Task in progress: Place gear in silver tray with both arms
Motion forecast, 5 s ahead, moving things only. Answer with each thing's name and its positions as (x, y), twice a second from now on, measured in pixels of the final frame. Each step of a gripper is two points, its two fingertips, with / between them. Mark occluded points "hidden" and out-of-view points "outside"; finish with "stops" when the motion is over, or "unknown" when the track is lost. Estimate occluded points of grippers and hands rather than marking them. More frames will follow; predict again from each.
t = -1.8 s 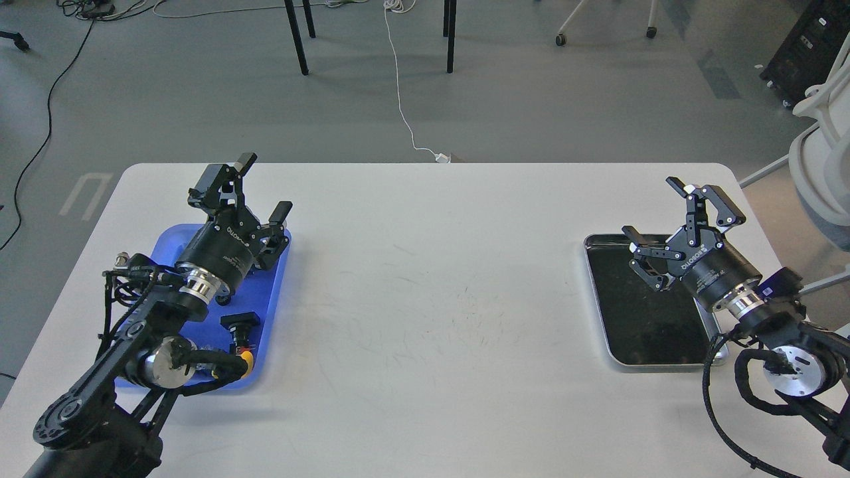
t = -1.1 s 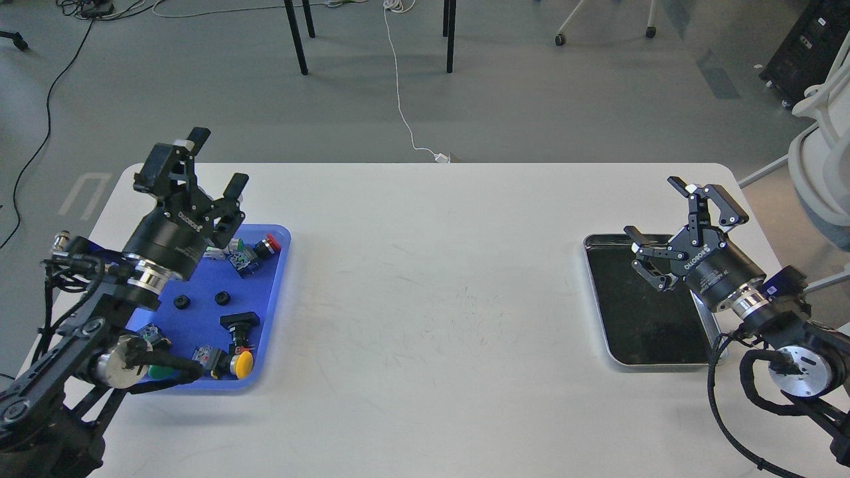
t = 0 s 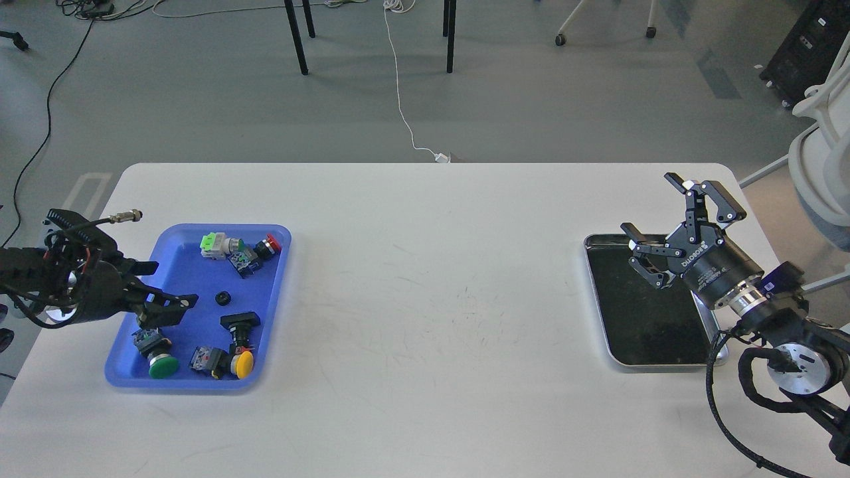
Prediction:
small black gear: (182, 301) (182, 301) (182, 301) (189, 271) (300, 238) (414, 271) (459, 310) (461, 323) stops
robot's left gripper: (195, 299)/(158, 271) (197, 305)/(173, 287) (191, 300)/(184, 295) (199, 284)/(193, 280) (310, 215)/(305, 209) (435, 273)/(432, 265) (481, 314)/(478, 306) (469, 328)/(464, 312) (475, 341)/(461, 297) (459, 204)/(426, 204) (279, 163)/(299, 203)
robot's right gripper: (667, 176)/(626, 222) (668, 176)/(627, 222) (670, 174)/(628, 219) (670, 172)/(628, 218) (671, 170)/(629, 216) (681, 171)/(639, 217) (692, 169)/(649, 216) (693, 169)/(650, 216) (693, 169)/(650, 216) (691, 168)/(648, 215) (651, 167)/(636, 216)

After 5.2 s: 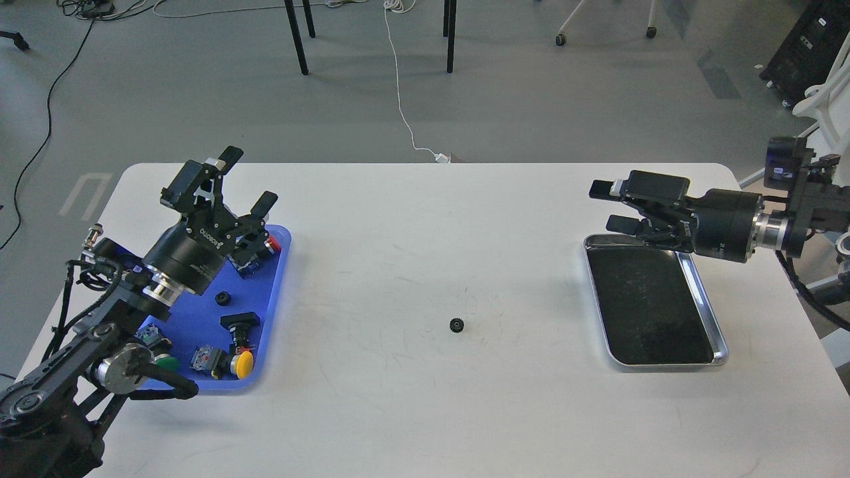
small black gear: (456, 325) (456, 325) (456, 325) (456, 325) (456, 325) (458, 315) (462, 302) (555, 248) (619, 246) (630, 261) (640, 276)
robot's left gripper: (234, 151)/(270, 192) (207, 136)/(251, 178) (209, 136)/(256, 179) (207, 135)/(255, 177) (206, 137)/(254, 179) (204, 137)/(253, 179) (206, 142)/(253, 183) stops
robot's right gripper: (591, 192)/(607, 223) (508, 285)/(541, 260) (458, 326)/(479, 286) (449, 339)/(460, 308) (451, 338)/(460, 313) (455, 333)/(458, 325) (454, 324)/(457, 316) (553, 250)/(558, 243) (661, 264)/(667, 259) (658, 278)/(666, 272) (636, 284)/(656, 269)

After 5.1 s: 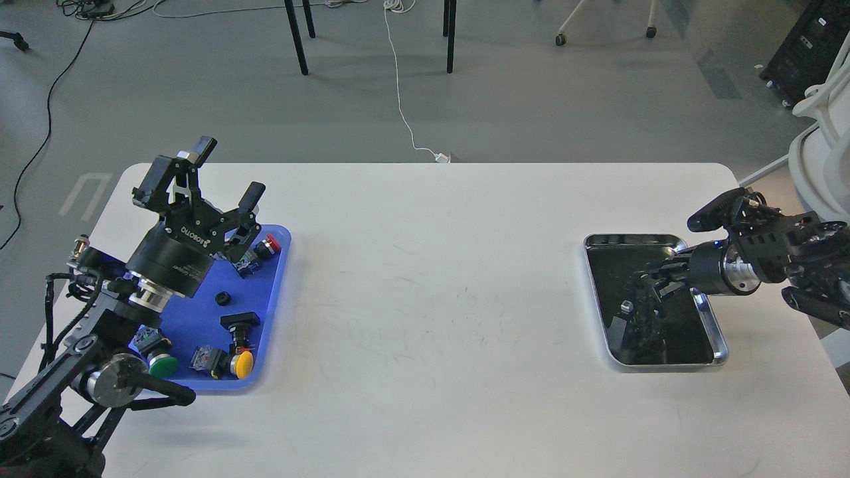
small black gear: (222, 297) (222, 297) (222, 297) (222, 297) (222, 297) hidden (222, 297) (222, 297) (231, 287) (294, 261) (428, 277)
robot's left gripper: (210, 142)/(258, 184) (209, 142)/(256, 184) (253, 168)/(271, 205) (255, 269)/(219, 251) (259, 277)/(222, 256) (242, 293)/(218, 278) (243, 301)/(221, 285) (235, 300)/(225, 293) (228, 293)/(221, 288) (271, 253)/(265, 246) (451, 275)/(446, 267)
robot's right gripper: (633, 284)/(657, 267) (610, 219)/(647, 211) (602, 175)/(586, 221) (605, 186)/(583, 232) (607, 185)/(585, 230) (608, 185)/(586, 230) (610, 184)/(588, 230) (612, 182)/(589, 228) (611, 182)/(588, 227) (615, 175)/(591, 221) (631, 119)/(604, 169)

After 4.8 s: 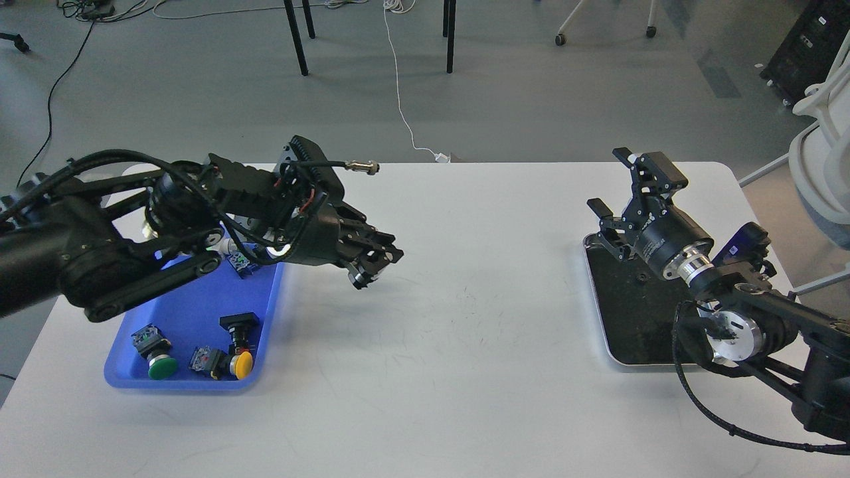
small black gear: (393, 256) (507, 325) (502, 333) (489, 344) stops
robot's left gripper: (403, 256)/(399, 248) (508, 318)/(504, 309) (507, 332)/(503, 322) (500, 350)/(488, 328) (516, 348)/(492, 307) (400, 180)/(386, 202) (186, 125)/(237, 166) (183, 122)/(238, 163) (183, 129)/(237, 170) (182, 138)/(235, 178) (183, 143)/(235, 183)
robot's right gripper: (618, 147)/(593, 195) (622, 54)/(594, 110) (590, 62)/(567, 117) (594, 66)/(571, 121) (606, 69)/(583, 124) (639, 93)/(614, 147) (625, 132)/(611, 183) (531, 249)/(565, 233) (490, 322)/(509, 280) (483, 354)/(494, 319) (486, 354)/(492, 333)

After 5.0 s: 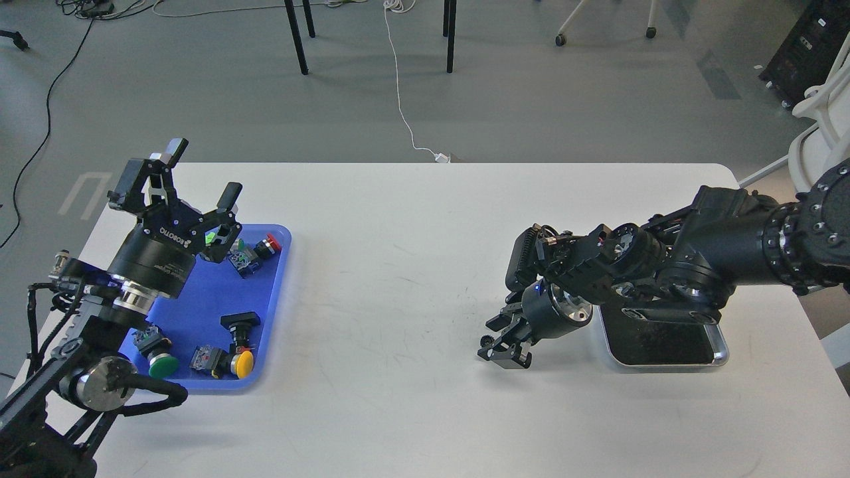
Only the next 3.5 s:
small black gear: (486, 343) (485, 336) (543, 246) (649, 294) (653, 323) stops
robot's left gripper: (182, 143)/(235, 183) (181, 143)/(234, 183) (194, 147)/(245, 187) (199, 148)/(250, 188) (204, 148)/(257, 188) (211, 150)/(262, 189) (231, 161)/(277, 200) (256, 190)/(286, 230)
robot's right gripper: (486, 354)/(492, 334) (486, 345)/(488, 340) (549, 248)/(551, 243) (665, 301)/(669, 296) (651, 327)/(661, 317) (627, 297)/(660, 269) (600, 156)/(614, 190) (602, 170)/(577, 218)

